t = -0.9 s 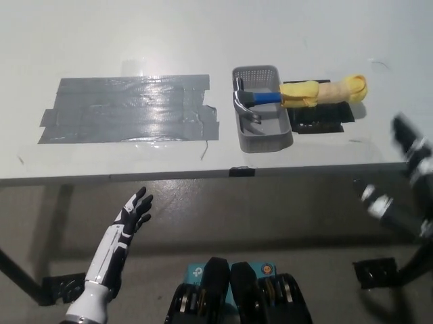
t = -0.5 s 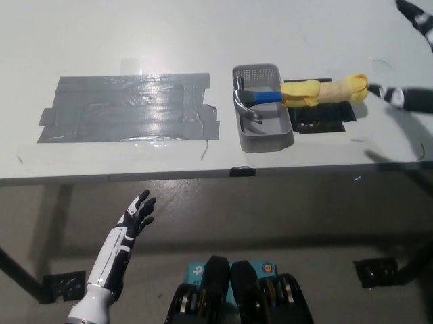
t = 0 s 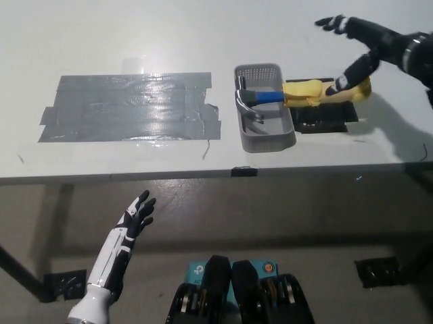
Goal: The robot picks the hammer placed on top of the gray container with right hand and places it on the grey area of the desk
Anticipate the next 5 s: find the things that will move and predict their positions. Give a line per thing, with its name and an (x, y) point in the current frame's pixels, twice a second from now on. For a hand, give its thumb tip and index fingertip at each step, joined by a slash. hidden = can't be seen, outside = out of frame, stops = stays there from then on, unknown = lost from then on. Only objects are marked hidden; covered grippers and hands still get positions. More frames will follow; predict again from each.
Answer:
hammer with yellow-wrapped handle: (303, 95) (303, 95) (303, 95) (303, 95) (303, 95) (304, 95) (304, 93) (306, 61) (260, 2) (162, 42) (135, 70)
left robot hand: (152, 219)/(147, 191) (151, 218)/(147, 190) (151, 216)/(148, 189) (150, 216)/(147, 188) (150, 214)/(147, 186) (150, 213)/(147, 186) (150, 214)/(147, 186) (152, 209)/(148, 182) (153, 207)/(150, 180) (159, 209)/(157, 180) (164, 209)/(163, 182)
right robot hand: (327, 92)/(316, 23) (309, 109)/(286, 60) (315, 122)/(294, 78) (312, 124)/(290, 79) (309, 124)/(291, 80) (307, 122)/(299, 81) (304, 116)/(301, 80) (304, 86)/(297, 40) (260, 31)/(262, 0) (171, 73)/(155, 23) (145, 99)/(127, 53)

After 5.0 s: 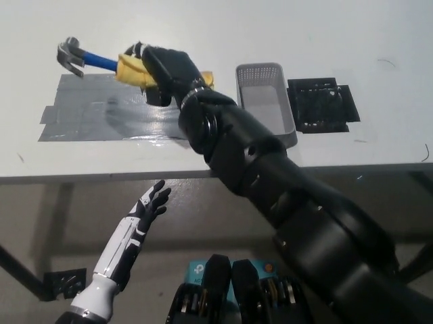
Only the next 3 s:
hammer with yellow-wrapped handle: (135, 70) (166, 130) (168, 134) (171, 140) stops
left robot hand: (164, 209)/(163, 182) (170, 208)/(170, 180) (172, 206)/(173, 179) (170, 211)/(171, 184) (167, 219)/(167, 192) (164, 220)/(164, 192) (163, 212)/(163, 184)
right robot hand: (145, 99)/(127, 53) (173, 153)/(166, 114) (170, 151)/(159, 97) (146, 112)/(137, 41) (178, 31)/(186, 6) (225, 27)/(260, 0) (324, 142)/(350, 53)

